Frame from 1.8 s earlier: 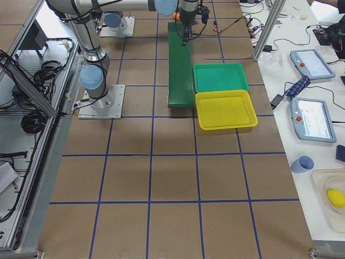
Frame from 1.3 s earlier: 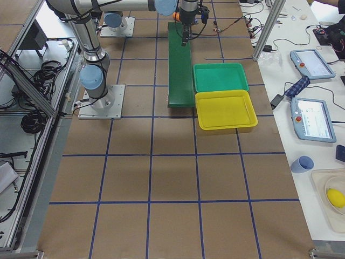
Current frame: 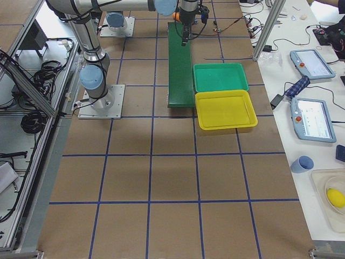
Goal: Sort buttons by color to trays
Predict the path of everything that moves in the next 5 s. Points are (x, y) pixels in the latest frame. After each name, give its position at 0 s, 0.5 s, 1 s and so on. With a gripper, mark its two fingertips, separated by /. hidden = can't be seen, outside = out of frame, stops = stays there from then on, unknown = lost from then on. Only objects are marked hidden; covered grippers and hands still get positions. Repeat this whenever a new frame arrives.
robot's left gripper: (183, 3)/(189, 9) (183, 3)/(189, 9) (183, 3)/(189, 9) (183, 3)/(189, 9) (183, 3)/(189, 9) (183, 3)/(189, 9) (183, 3)/(189, 9) (183, 3)/(189, 9) (183, 3)/(189, 8) outside/(187, 6) outside

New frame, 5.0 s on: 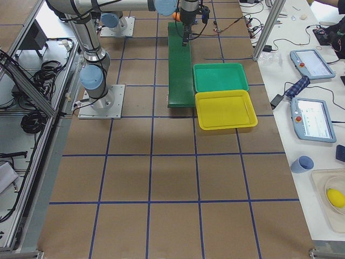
robot's left gripper: outside outside outside outside outside outside outside/(192, 2) (187, 6)/(194, 12) (186, 15)/(194, 20) (186, 19)/(193, 23) (186, 23)/(190, 26)
robot's right gripper: (184, 35)/(184, 46) (184, 35)/(184, 46) (185, 34)/(185, 46) (186, 34)/(186, 45) (199, 28)/(199, 40) (197, 28)/(196, 40) stops

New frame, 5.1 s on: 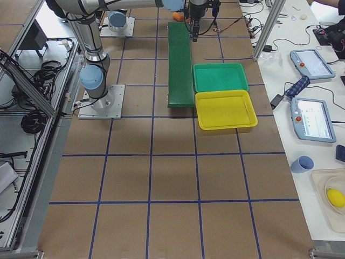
orange cylinder with white print: (190, 19) (188, 18) (186, 17) (184, 18) (181, 22) (179, 26) (179, 28) (179, 30) (180, 32) (180, 33) (180, 35)
robot's left gripper: (186, 23)/(190, 26) (188, 18)/(191, 20) (185, 14)/(189, 16) (179, 23)/(184, 25) (177, 25)/(183, 28) (177, 19)/(187, 24) (179, 9)/(186, 15) (179, 6)/(181, 11) (177, 12)/(174, 15) (179, 14)/(175, 18) (180, 17)/(177, 19)
robot's right gripper: (196, 30)/(195, 41) (196, 30)/(195, 41) (195, 30)/(194, 41) (195, 30)/(194, 41) (191, 31)/(190, 42) stops

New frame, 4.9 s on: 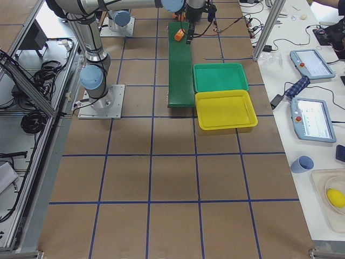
orange cylinder with white print: (180, 35) (180, 36) (180, 38) (180, 40) (180, 42) (180, 44) (180, 46) (180, 48) (180, 50) (180, 51) (180, 53)
plain orange cylinder: (178, 17) (180, 16) (181, 15) (181, 19) (179, 25) (177, 28) (178, 30) (178, 32) (178, 33) (178, 35) (178, 37)
robot's left gripper: (180, 16)/(177, 19) (180, 15)/(178, 17) (183, 13)/(179, 15) (183, 21)/(177, 23) (181, 25)/(175, 27) (184, 19)/(173, 21) (192, 7)/(184, 9) (201, 9)/(194, 12) (200, 16)/(194, 19) (198, 19)/(194, 21) (196, 16)/(193, 17)

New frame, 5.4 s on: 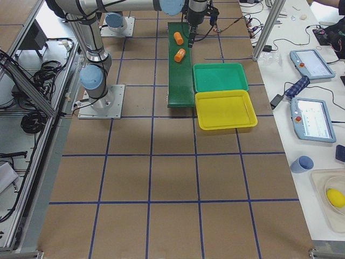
orange cylinder with white print: (180, 55) (180, 57) (180, 59) (180, 61) (180, 64) (180, 66) (180, 68) (180, 70) (180, 72) (180, 74) (180, 77)
plain orange cylinder: (178, 38) (178, 40) (179, 42) (179, 44) (179, 46) (179, 48) (179, 50) (179, 52) (179, 54) (179, 56) (180, 58)
yellow push button: hidden (181, 23) (180, 26) (179, 30) (179, 31) (179, 33) (180, 35) (180, 37) (180, 38) (180, 40) (180, 42)
robot's left gripper: (190, 18)/(186, 19) (184, 25)/(180, 26) (182, 30)/(177, 31) (185, 23)/(176, 25) (190, 9)/(184, 13) (189, 6)/(188, 11) (187, 8)/(190, 13) (181, 10)/(187, 15) (182, 11)/(189, 16) (184, 15)/(189, 19) (186, 17)/(189, 19)

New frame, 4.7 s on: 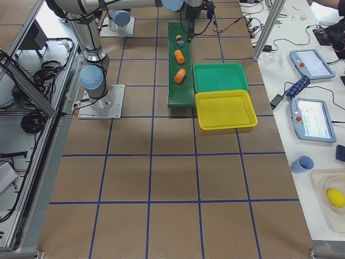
orange cylinder with white print: (180, 76) (180, 78) (180, 80) (179, 82) (179, 84) (179, 86) (180, 89) (180, 91) (180, 93) (180, 96) (180, 99)
plain orange cylinder: (180, 57) (180, 59) (180, 61) (180, 62) (180, 65) (180, 67) (180, 69) (180, 71) (180, 73) (180, 75) (180, 77)
yellow push button: (180, 40) (180, 42) (180, 44) (180, 46) (180, 48) (180, 50) (180, 52) (180, 53) (180, 55) (181, 57) (181, 59)
robot's left gripper: (185, 16)/(189, 20) (187, 17)/(189, 18) (185, 14)/(185, 14) (181, 13)/(181, 13) (173, 22)/(173, 22) (177, 26)/(176, 26) (178, 27)/(174, 27) (182, 24)/(172, 25) (191, 11)/(182, 13) (193, 5)/(187, 7) (192, 6)/(186, 8)

